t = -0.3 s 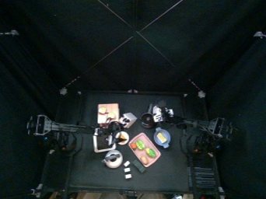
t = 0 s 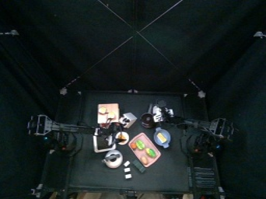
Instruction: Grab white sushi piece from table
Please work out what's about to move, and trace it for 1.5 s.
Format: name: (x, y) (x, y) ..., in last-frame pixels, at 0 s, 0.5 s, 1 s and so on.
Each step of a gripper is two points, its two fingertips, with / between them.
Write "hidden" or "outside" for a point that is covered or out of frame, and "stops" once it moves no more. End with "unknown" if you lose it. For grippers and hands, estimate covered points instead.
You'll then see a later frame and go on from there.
left gripper: (113, 144)/(112, 125) (114, 158)/(118, 138) (124, 166)/(124, 146) (128, 170)/(125, 153)
right gripper: (154, 121)/(165, 118) (156, 128)/(167, 122) (158, 133)/(168, 126) (158, 133)/(168, 126)

